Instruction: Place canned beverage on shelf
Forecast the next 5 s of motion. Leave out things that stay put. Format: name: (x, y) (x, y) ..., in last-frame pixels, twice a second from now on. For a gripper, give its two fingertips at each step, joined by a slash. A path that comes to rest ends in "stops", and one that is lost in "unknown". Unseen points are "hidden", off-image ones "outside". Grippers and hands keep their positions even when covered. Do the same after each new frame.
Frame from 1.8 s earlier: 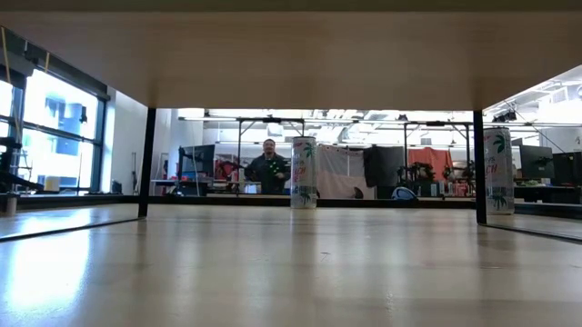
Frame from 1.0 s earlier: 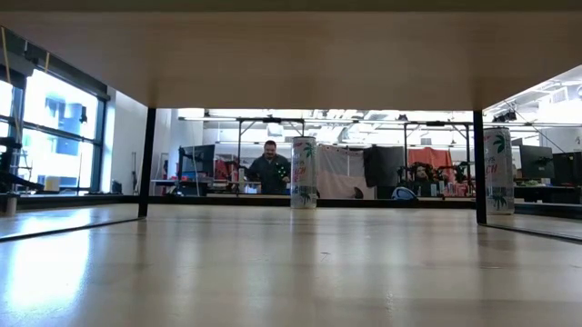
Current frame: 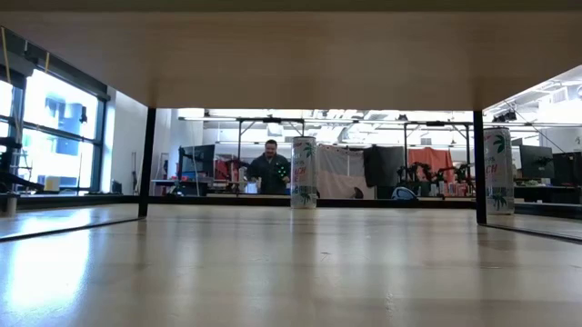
silver energy drink can: (497, 171) (497, 171) (497, 171) (497, 171) (497, 171) (497, 171) (497, 171) (497, 171) (494, 171) (436, 105) hidden
black robot gripper: outside outside outside outside outside outside (470, 129)/(518, 123) (467, 145)/(514, 142) (470, 149)/(506, 147) (419, 84)/(450, 80) outside

